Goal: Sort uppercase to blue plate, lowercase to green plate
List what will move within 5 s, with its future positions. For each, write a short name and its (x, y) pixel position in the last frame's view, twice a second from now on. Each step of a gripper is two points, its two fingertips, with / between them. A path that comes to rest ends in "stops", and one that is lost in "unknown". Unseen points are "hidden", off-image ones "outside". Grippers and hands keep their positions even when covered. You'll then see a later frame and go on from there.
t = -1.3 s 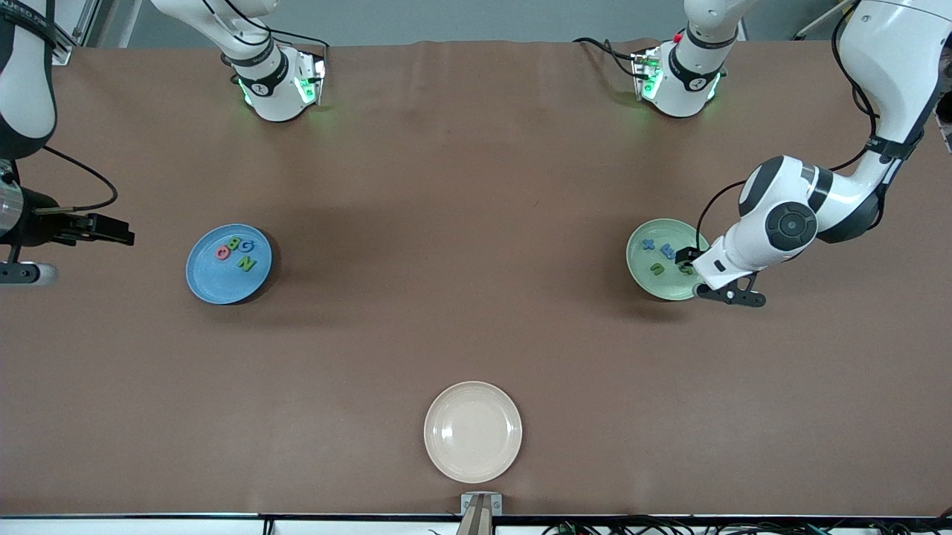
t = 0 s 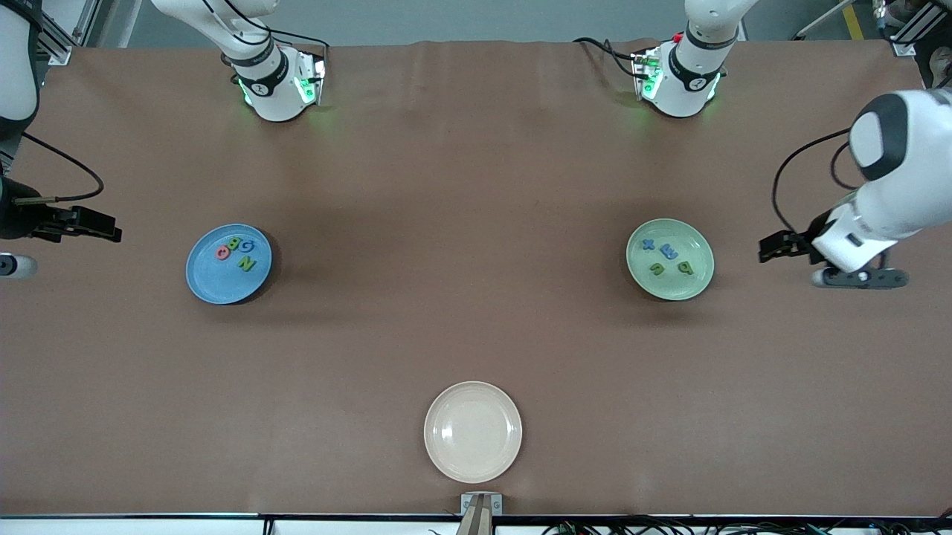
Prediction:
robot's left gripper: (765, 259)/(813, 261) (838, 248)/(898, 246) (879, 234)/(947, 229) (885, 226)/outside (868, 229)/(937, 227) (865, 227)/(935, 224) (861, 213)/(929, 210) (851, 203)/(917, 200) (840, 207)/(907, 206) (850, 213)/(918, 211) (856, 213)/(924, 211)
robot's right gripper: (62, 237)/(117, 237) (39, 239)/(98, 239) (26, 234)/(87, 234) (20, 218)/(80, 219) (22, 202)/(83, 202) (23, 193)/(84, 193) (32, 183)/(93, 180) (29, 180)/(91, 178) (19, 178)/(82, 176) (11, 177)/(74, 177) (13, 173)/(76, 173)

